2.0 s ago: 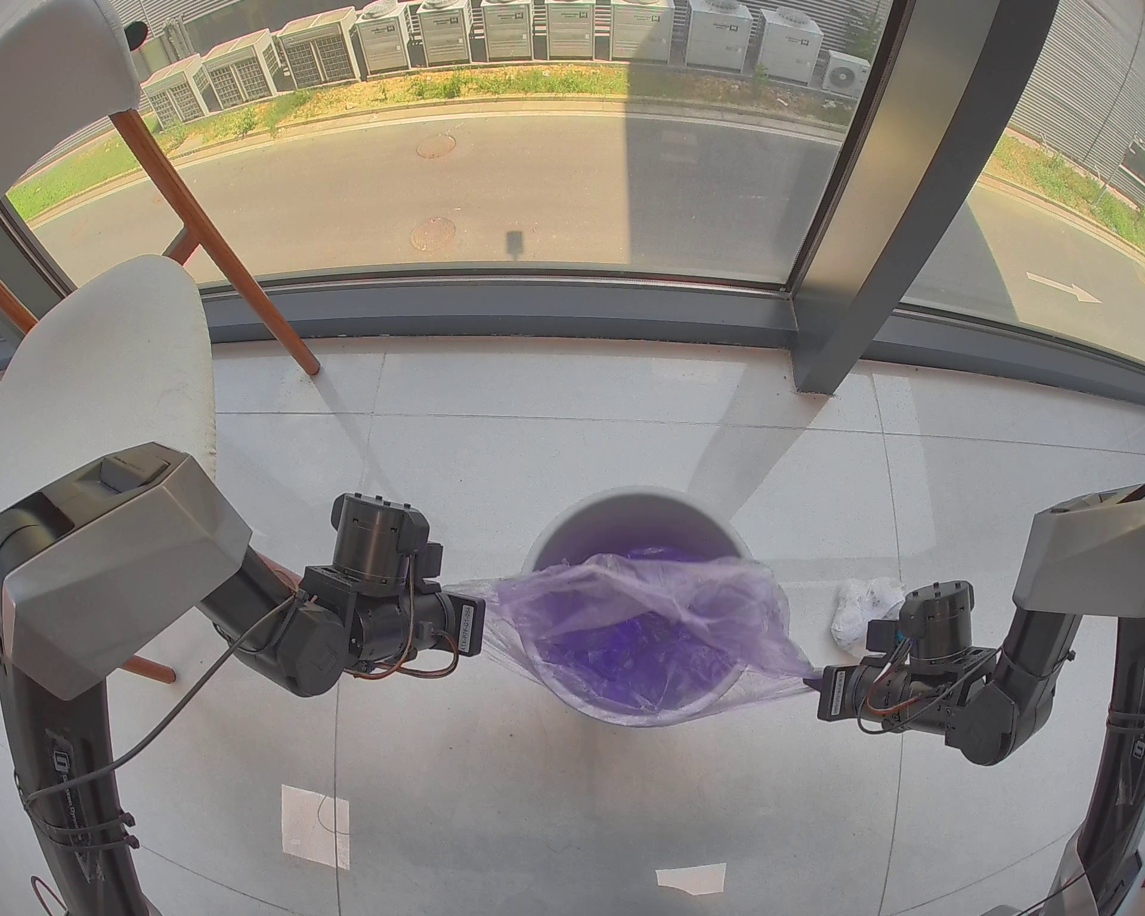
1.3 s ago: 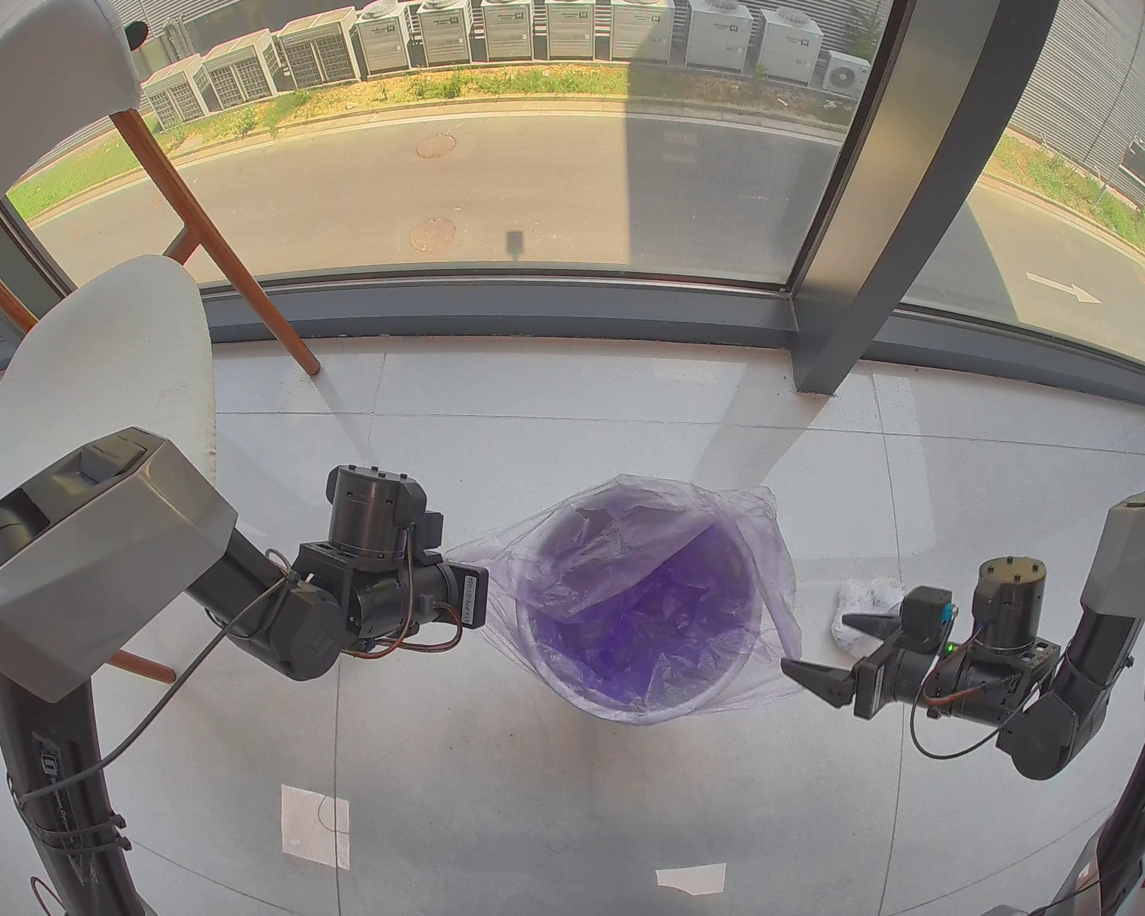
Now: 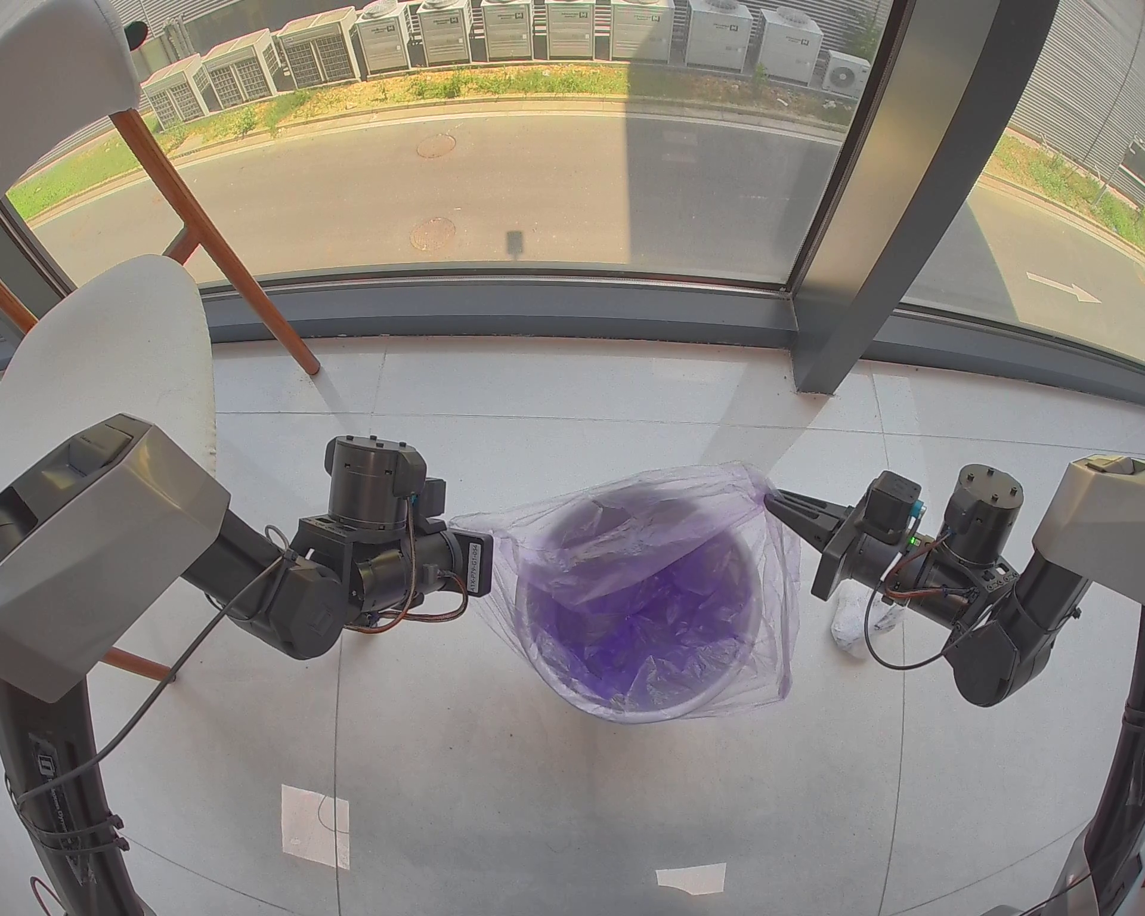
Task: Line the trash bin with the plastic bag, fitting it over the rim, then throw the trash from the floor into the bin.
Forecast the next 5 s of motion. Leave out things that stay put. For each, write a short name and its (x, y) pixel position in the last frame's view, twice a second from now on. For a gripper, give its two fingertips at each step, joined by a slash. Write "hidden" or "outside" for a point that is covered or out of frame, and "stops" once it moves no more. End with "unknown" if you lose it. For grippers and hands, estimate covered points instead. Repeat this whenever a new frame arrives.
purple plastic bag: (644, 592) (640, 582) (636, 577) (639, 595) (641, 603) (642, 610) (641, 616) stops
robot's left gripper: (478, 545)/(482, 545) (470, 518)/(475, 518) (463, 502)/(467, 502) (488, 523)/(492, 523) (493, 547)/(497, 547) (492, 564)/(495, 564) (483, 576)/(487, 576) (458, 578)/(512, 576) (429, 576)/(510, 574) (395, 534)/(483, 528) (361, 542)/(451, 524)
robot's right gripper: (767, 498)/(770, 496) (772, 473)/(774, 472) (771, 448)/(773, 447) (778, 486)/(780, 486) (747, 524)/(749, 523) (755, 538)/(757, 538) (766, 553)/(773, 550) (803, 573)/(844, 580) (809, 675)/(854, 677) (759, 716)/(809, 707) (736, 687)/(764, 683)

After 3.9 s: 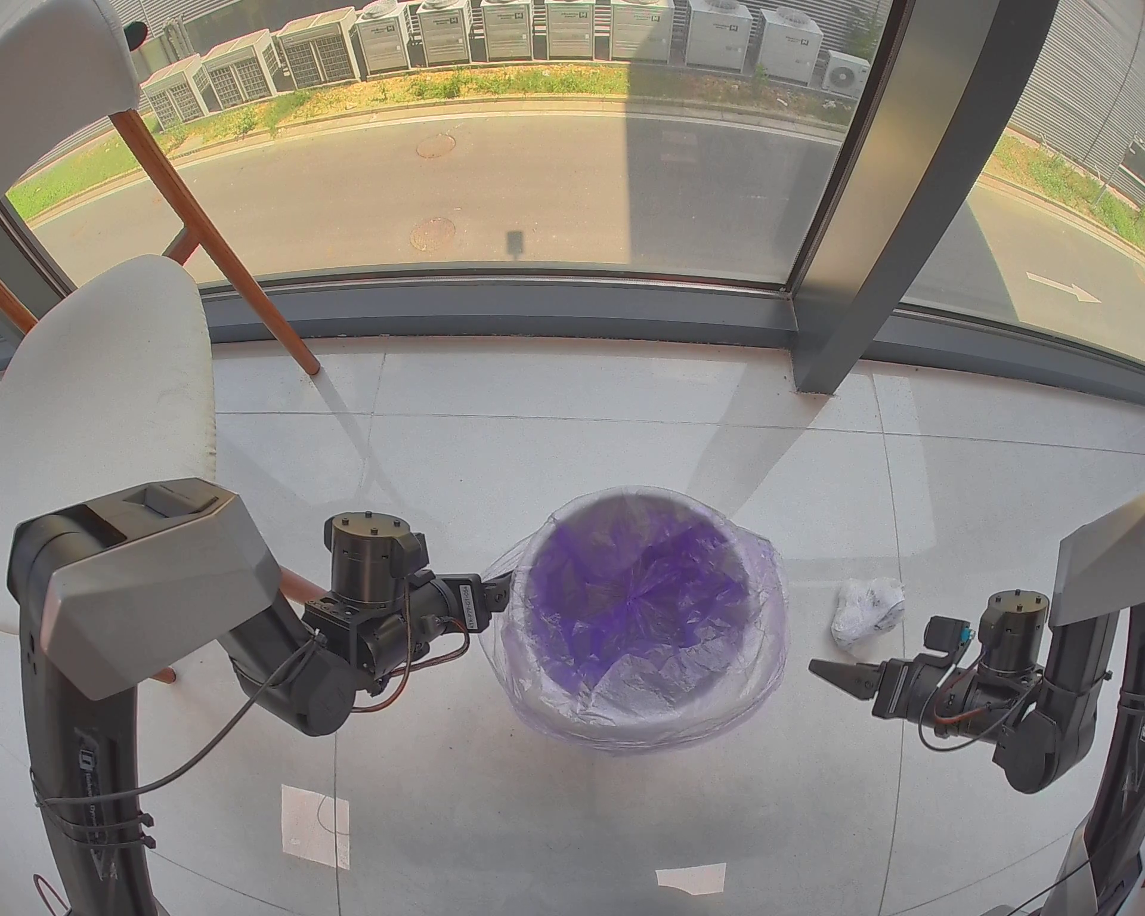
robot's left gripper: (432, 581)/(512, 579) (400, 541)/(487, 536) (366, 543)/(458, 530) (392, 557)/(435, 463) (407, 663)/(436, 570) (411, 721)/(482, 678) (438, 702)/(523, 704) (458, 696)/(537, 697) (478, 690)/(548, 689) (516, 689)/(520, 689) (529, 670)/(533, 670)
robot's right gripper: (817, 661)/(861, 666) (763, 717)/(813, 709) (731, 687)/(772, 681) (746, 704)/(749, 704) (727, 733)/(730, 732) (720, 723)/(724, 722) (698, 730)/(758, 716) (722, 683)/(786, 670) (747, 685)/(813, 671) (763, 685)/(828, 673) (790, 690)/(854, 681)

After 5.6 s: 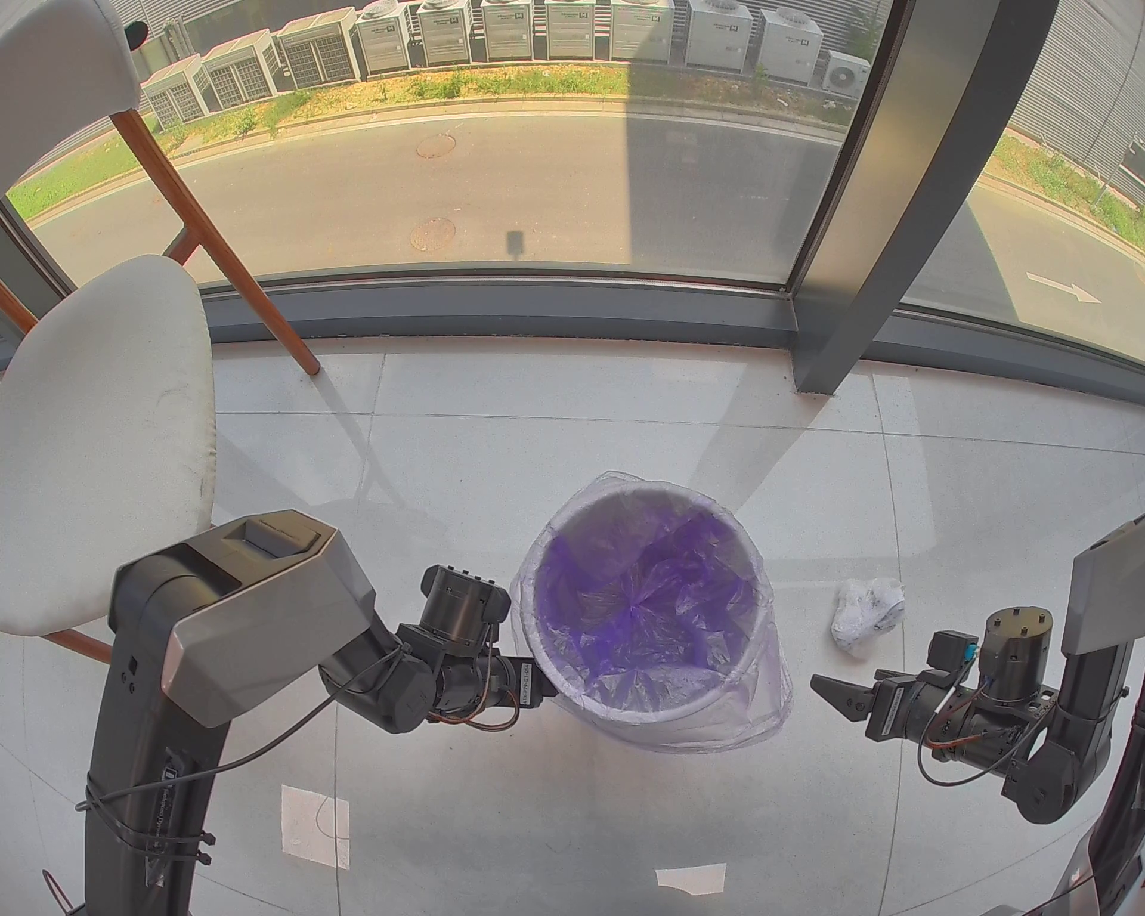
robot's left gripper: (488, 677)/(563, 681) (436, 679)/(523, 686) (277, 637)/(355, 621) (226, 637)/(296, 616) (225, 633)/(296, 612) (228, 634)/(299, 614) (225, 632)/(296, 612) (223, 637)/(294, 618) (223, 645)/(294, 628) stops
robot's right gripper: (817, 681)/(879, 678) (846, 663)/(898, 646) (802, 700)/(840, 670) (770, 703)/(799, 680) (768, 683)/(771, 682) (738, 663)/(740, 662) (727, 665)/(757, 656) (798, 649)/(850, 639) (888, 573)/(939, 575) (877, 579)/(928, 583) (865, 604)/(916, 604)

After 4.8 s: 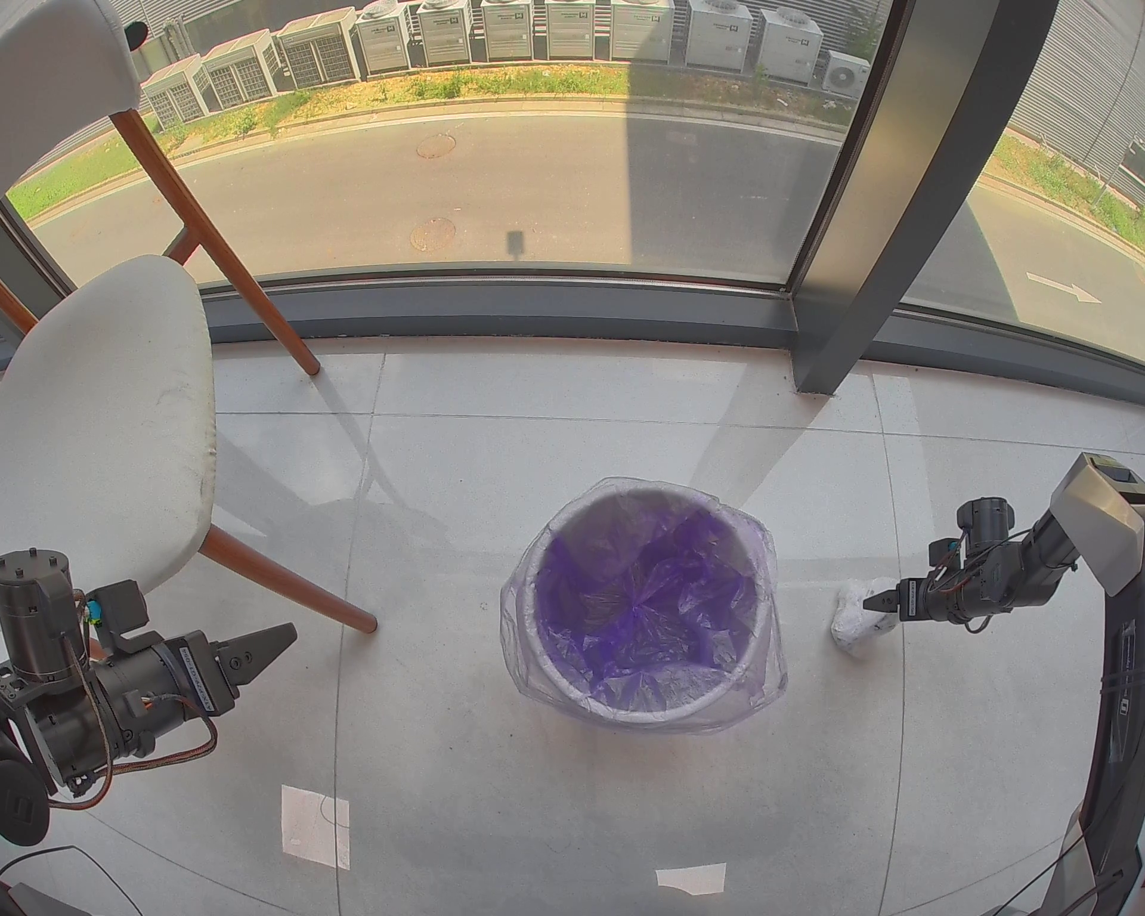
crumpled white trash: (868, 615) (868, 614) (878, 582) (880, 498) (816, 457) (710, 521) (659, 561) (627, 600) (619, 612) stops
robot's left gripper: (222, 650)/(293, 633) (221, 663)/(294, 654) (219, 640)/(291, 634) (223, 622)/(292, 620) (218, 640)/(284, 647) (209, 656)/(274, 667) (204, 657)/(269, 667) (200, 652)/(264, 660) (143, 620)/(202, 621) (51, 653)/(109, 650) (59, 737)/(129, 766)
robot's right gripper: (870, 603)/(920, 603) (864, 602)/(905, 602) (894, 576)/(898, 576) (910, 486)/(915, 485) (826, 447)/(830, 442) (718, 522)/(722, 515) (670, 552)/(675, 546) (639, 581)/(689, 511) (849, 452)/(903, 394) (1072, 468)/(1111, 423) (1060, 725)/(1116, 658)

